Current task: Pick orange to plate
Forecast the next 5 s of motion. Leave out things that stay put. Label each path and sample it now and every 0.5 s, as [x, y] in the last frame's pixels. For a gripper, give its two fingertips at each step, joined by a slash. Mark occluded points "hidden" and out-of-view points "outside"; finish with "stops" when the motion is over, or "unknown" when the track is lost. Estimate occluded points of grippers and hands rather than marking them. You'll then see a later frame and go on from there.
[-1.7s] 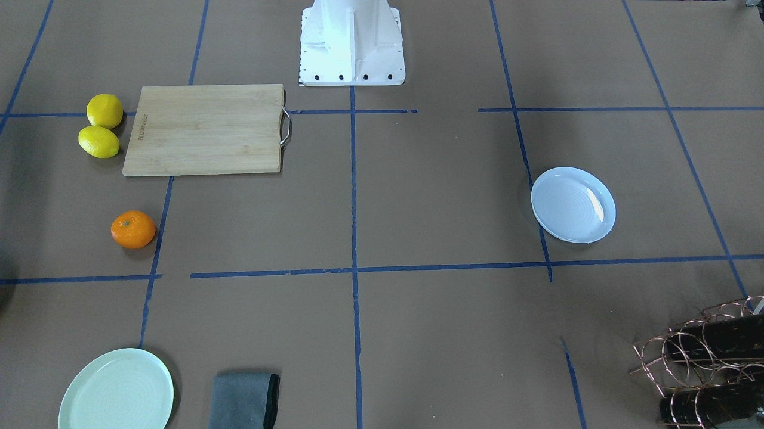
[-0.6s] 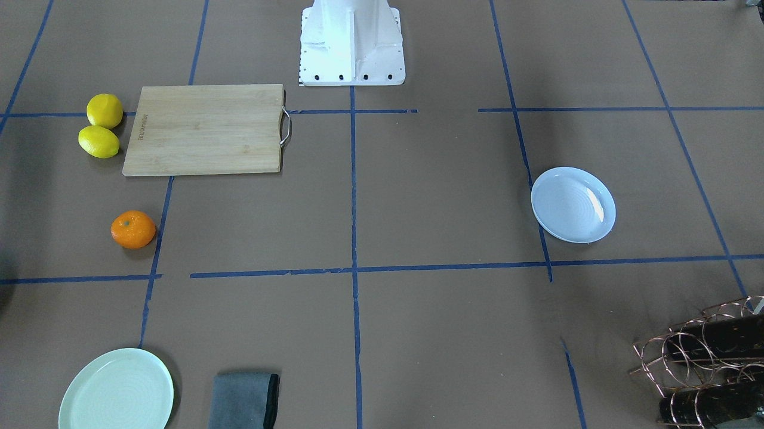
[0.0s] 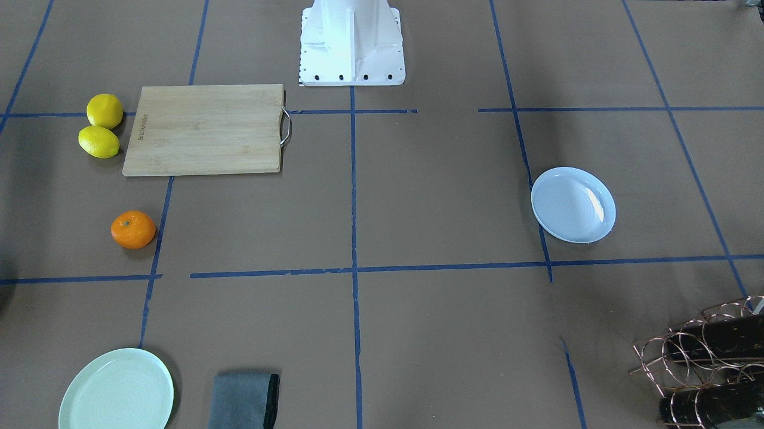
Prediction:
pale blue plate: [573, 205] [573, 205] [573, 205] [573, 205] [538, 203] [500, 200] [462, 197] [421, 199] [380, 202] [351, 204] [351, 204]
robot's left gripper: outside/[761, 129] [693, 170]/[656, 160] [632, 183]/[597, 180] [620, 192]/[588, 191] [605, 197]/[593, 197] [574, 194]/[573, 194] [513, 193]/[512, 193] [416, 191]/[415, 191] [396, 197]/[395, 197] [394, 198]/[388, 197] [411, 198]/[379, 194]
robot's right gripper: outside outside outside outside outside outside outside outside outside outside [80, 200]/[35, 207]

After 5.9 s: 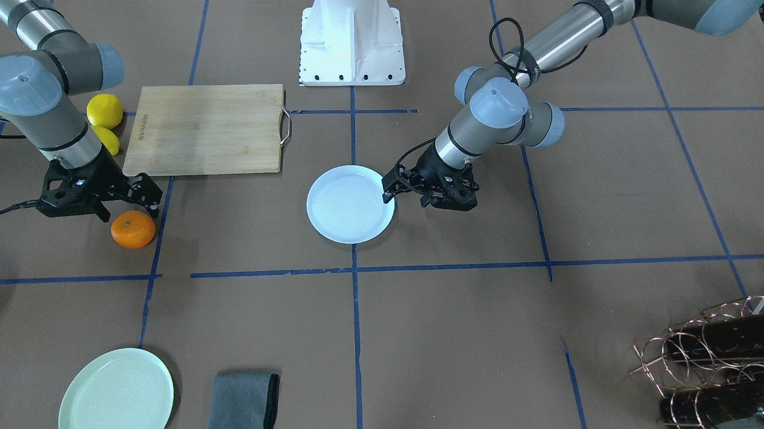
orange: [132, 229] [132, 229] [132, 229] [132, 229] [129, 230] [151, 225] [199, 212] [253, 208] [308, 205] [347, 204] [347, 204]
robot's left gripper: [420, 202]/[386, 198] [419, 200]/[385, 196] [418, 197]/[385, 194] [419, 198]/[385, 195] [419, 198]/[385, 195] [416, 194]/[382, 189] [414, 165]/[379, 153] [442, 144]/[409, 128] [468, 136]/[436, 120] stops
robot's right gripper: [154, 217]/[109, 220] [154, 222]/[109, 224] [154, 224]/[110, 226] [157, 230]/[112, 232] [152, 235]/[108, 237] [159, 228]/[121, 230] [252, 211]/[218, 210] [347, 209]/[313, 207] [365, 213]/[333, 210] stops

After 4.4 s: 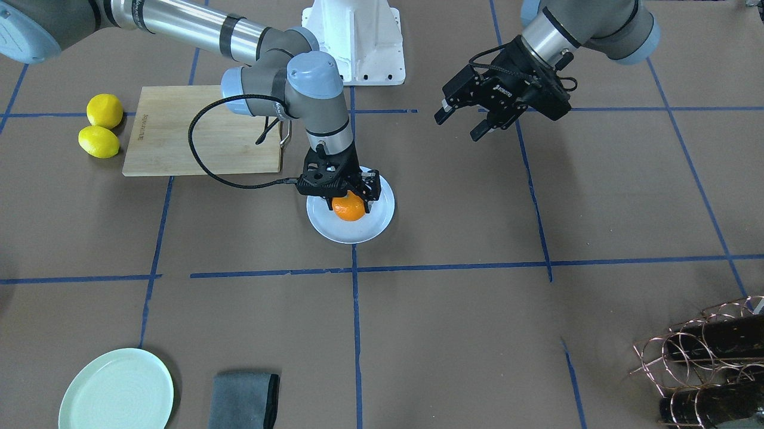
robot's left gripper: [469, 136]/[437, 120] [468, 136]/[436, 120] [468, 136]/[436, 120] [471, 137]/[438, 122] [492, 141]/[460, 126] [598, 163]/[560, 148] outside/[721, 151] outside outside outside outside
robot's right gripper: [366, 211]/[334, 209] [365, 211]/[333, 209] [365, 211]/[327, 207] [358, 197]/[317, 194] [260, 170]/[216, 169] [82, 189]/[28, 192] outside outside outside stops

